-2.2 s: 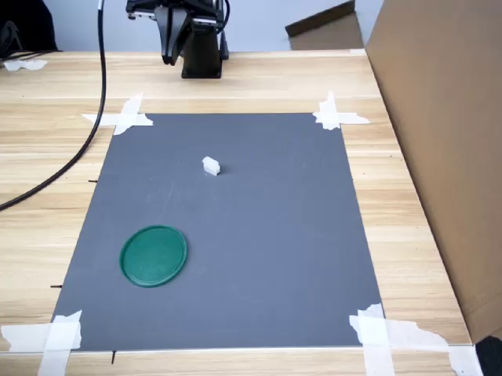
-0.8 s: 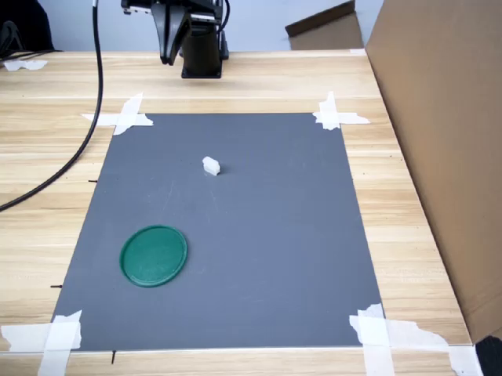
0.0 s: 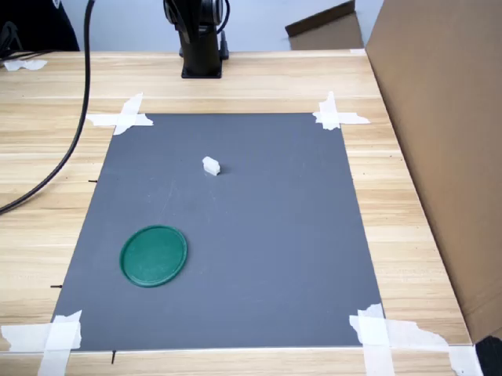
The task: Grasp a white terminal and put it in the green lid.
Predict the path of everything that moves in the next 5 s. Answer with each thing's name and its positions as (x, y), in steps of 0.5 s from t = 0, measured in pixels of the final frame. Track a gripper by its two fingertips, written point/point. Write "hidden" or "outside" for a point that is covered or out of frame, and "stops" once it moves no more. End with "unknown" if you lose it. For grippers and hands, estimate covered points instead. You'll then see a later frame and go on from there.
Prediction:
gripper: (192, 45)/(192, 45) (197, 42)/(197, 42) (184, 49)/(184, 49) (189, 53)/(189, 53) (214, 61)/(214, 61) (208, 86)/(207, 87) (210, 80)/(174, 104) (205, 95)/(176, 122) (219, 111)/(199, 139) (213, 122)/(190, 146) (218, 133)/(196, 159)

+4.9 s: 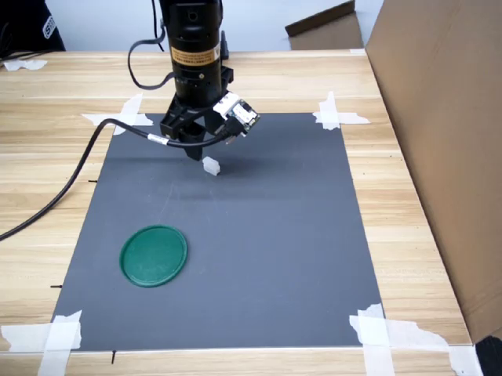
white terminal: (211, 165) (211, 165) (211, 165) (211, 165) (211, 166) (212, 169) hidden hidden hidden hidden (151, 244)
gripper: (215, 133)/(193, 159) (214, 140)/(194, 165) (220, 146)/(198, 170) (222, 154)/(200, 179) (220, 160)/(203, 177) (213, 167)/(208, 172) (176, 179)/(168, 183) (140, 234)/(131, 239) (153, 246)/(145, 251) (167, 233)/(127, 261) (149, 146)/(118, 152)

